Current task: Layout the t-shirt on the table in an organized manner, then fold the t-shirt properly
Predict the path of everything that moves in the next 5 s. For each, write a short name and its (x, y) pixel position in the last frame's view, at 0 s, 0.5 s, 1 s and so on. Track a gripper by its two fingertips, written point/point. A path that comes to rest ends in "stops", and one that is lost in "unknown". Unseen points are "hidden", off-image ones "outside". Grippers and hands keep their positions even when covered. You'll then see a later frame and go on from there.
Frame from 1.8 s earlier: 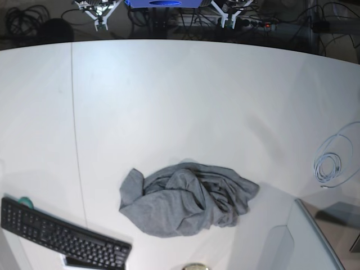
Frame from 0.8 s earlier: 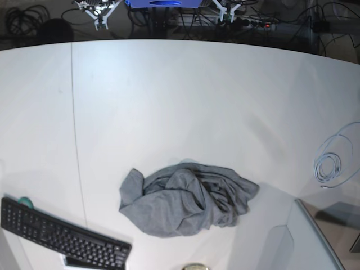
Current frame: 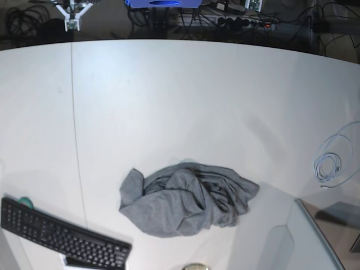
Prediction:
grey t-shirt: (186, 199) (186, 199) (186, 199) (186, 199) (186, 199) (185, 199) (184, 197) (181, 185) stops
robot's left gripper: (244, 4)/(244, 4) (260, 66)/(259, 66) (253, 124)/(253, 124) (271, 122)/(271, 122) (291, 111)/(283, 113) (291, 111)/(283, 114) (293, 119)/(285, 122) (295, 120)/(286, 123) (321, 109)/(313, 113) (318, 100)/(311, 104) (318, 101)/(310, 105)
robot's right gripper: (82, 10)/(82, 10) (69, 63)/(68, 63) (117, 159)/(117, 159) (161, 180)/(132, 198) (169, 186)/(141, 202) (170, 218)/(164, 221) (152, 183)/(152, 183) (155, 147)/(154, 147) (180, 160)/(156, 179) (177, 159)/(161, 170) (162, 170)/(155, 175)

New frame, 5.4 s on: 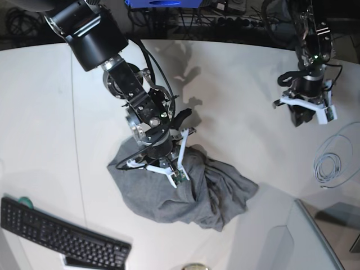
grey t-shirt: (179, 183) (180, 183) (181, 182) (181, 182) (181, 182) (180, 182) (183, 184) (188, 181) (177, 209) (169, 235) (160, 183)
robot's left gripper: (304, 120)/(296, 123) (287, 136)/(267, 142) (282, 134)/(261, 140) (233, 151)/(211, 153) (223, 162)/(201, 165) (199, 163)/(197, 163) (238, 171)/(236, 170) (269, 156)/(267, 155) (254, 236)/(253, 235) outside (247, 131)/(246, 130)
robot's right gripper: (166, 173)/(166, 174) (178, 164)/(161, 176) (169, 176)/(167, 177) (173, 171)/(171, 172) (169, 171)/(168, 172) (166, 171)/(165, 171) (134, 197)/(133, 198) (135, 150)/(134, 151) (122, 245)/(120, 245) outside (76, 137)/(75, 138)

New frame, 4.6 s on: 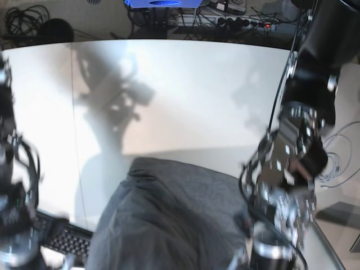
grey t-shirt: (168, 239) (158, 170) (166, 142) (175, 140) (176, 138) (177, 138) (147, 136) (122, 134) (118, 140) (116, 152) (115, 155)
robot's left gripper: outside (241, 104)/(241, 103) (233, 71)/(233, 70) (242, 75)/(232, 57) (253, 87)/(236, 60) (198, 131)/(198, 131) (226, 171)/(226, 170) (213, 193)/(213, 193) (229, 166)/(229, 166) (275, 145)/(275, 145) (351, 99)/(351, 99)
robot's right gripper: outside (79, 118)/(78, 118) (75, 104)/(74, 104) (56, 118)/(37, 121) (105, 116)/(94, 119) (98, 112)/(98, 112) (23, 139)/(23, 139) (70, 137)/(69, 137) (87, 102)/(87, 102) (72, 144)/(71, 144) (159, 89)/(133, 112)

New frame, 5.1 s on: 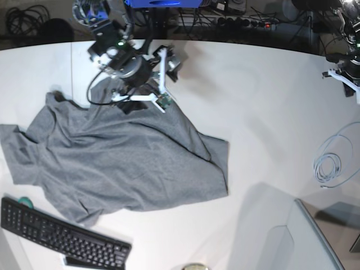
grey t-shirt: (115, 155) (115, 155) (111, 151) (109, 154) (102, 155) (93, 148) (93, 148) (93, 148) (128, 148) (138, 201) (142, 186)
robot's left gripper: (348, 95)/(348, 95) (344, 94)/(344, 94) (331, 97)/(331, 97) (310, 101)/(310, 101) (253, 132)/(253, 131) (245, 140)/(234, 137) (229, 121)/(206, 116) (209, 123)/(199, 122) (262, 165)/(262, 165) (269, 269)/(268, 269) outside
robot's right gripper: (173, 86)/(147, 108) (170, 93)/(158, 103) (159, 115)/(159, 116) (98, 131)/(97, 132) (42, 129)/(41, 129) (29, 131)/(28, 131) (37, 133)/(36, 133) (38, 131)/(37, 131) (64, 165)/(63, 165) (54, 259)/(53, 260) outside

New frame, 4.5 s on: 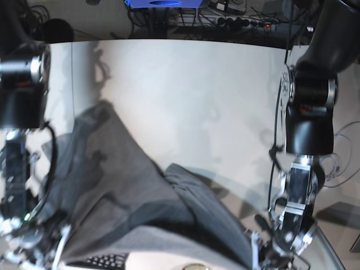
grey t-shirt: (138, 201) (142, 186) (146, 170) (149, 160) (150, 159) stops
robot's left gripper: (269, 269)/(268, 269) outside (265, 140)/(264, 139) (254, 104)/(254, 104) (262, 104)/(247, 90) (315, 100)/(283, 94) (300, 83)/(277, 88) (296, 79)/(276, 89) (283, 89)/(274, 94) (267, 91)/(267, 91) (268, 89)/(268, 90)
robot's right gripper: (54, 259)/(53, 260) outside (48, 142)/(47, 142) (53, 120)/(53, 120) (57, 118)/(34, 123) (35, 92)/(14, 88) (49, 78)/(29, 74) (48, 78)/(28, 74) (48, 78)/(29, 74) (59, 75)/(40, 70) (61, 78)/(44, 72)

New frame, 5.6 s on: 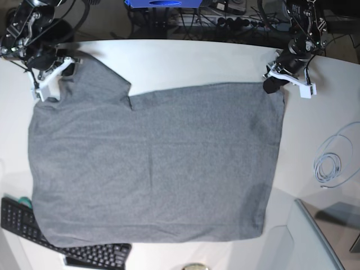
grey t-shirt: (152, 156) (153, 150) (153, 145) (153, 144) (153, 143) (153, 143) (153, 142) (151, 137) (149, 131) (148, 137) (146, 150)
robot's left gripper: (268, 90)/(268, 90) (275, 88)/(274, 88) (275, 81)/(275, 81) (276, 82)/(275, 82) (276, 82)/(275, 82) (276, 82)/(275, 82) (276, 82)/(275, 82) (278, 84)/(277, 84) (277, 66)/(276, 66) (284, 100)/(283, 100) (276, 122)/(276, 122)
robot's right gripper: (69, 73)/(69, 73) (55, 60)/(54, 60) (47, 55)/(46, 55) (63, 49)/(60, 49) (74, 79)/(55, 77) (74, 79)/(56, 77) (68, 75)/(67, 75) (54, 69)/(53, 69) (54, 59)/(53, 59) (43, 83)/(42, 83) (41, 111)/(41, 111)

